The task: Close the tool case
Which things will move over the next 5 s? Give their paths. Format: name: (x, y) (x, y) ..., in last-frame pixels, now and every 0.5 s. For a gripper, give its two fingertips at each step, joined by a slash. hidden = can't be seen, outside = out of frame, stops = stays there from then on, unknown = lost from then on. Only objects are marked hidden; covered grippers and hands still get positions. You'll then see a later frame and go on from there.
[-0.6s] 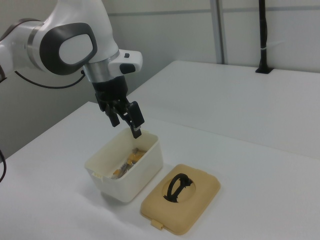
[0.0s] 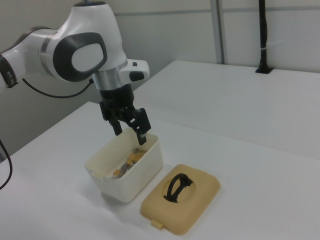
tan lid with black handle: (181, 197) (181, 197) (181, 197) (181, 197) (180, 197) (180, 196) (181, 191) (167, 177) (149, 160) (135, 152) (123, 149)
gripper: (143, 143)/(121, 135) (160, 153)/(136, 146) (166, 170)/(144, 163) (177, 180)/(157, 174) (179, 183)/(167, 180) (176, 181)/(174, 180) (178, 174)/(176, 173) (173, 159)/(170, 158) (151, 142)/(148, 141) (125, 135)/(123, 134) (120, 132)/(118, 132)

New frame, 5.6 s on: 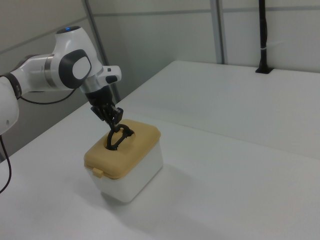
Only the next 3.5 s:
gripper: (118, 131)/(116, 130) (119, 132)/(117, 131) (119, 132)/(117, 131) (124, 133)/(116, 131) (126, 129)/(108, 126) (124, 122)/(106, 116) (123, 130)/(106, 123) (128, 135)/(111, 127)

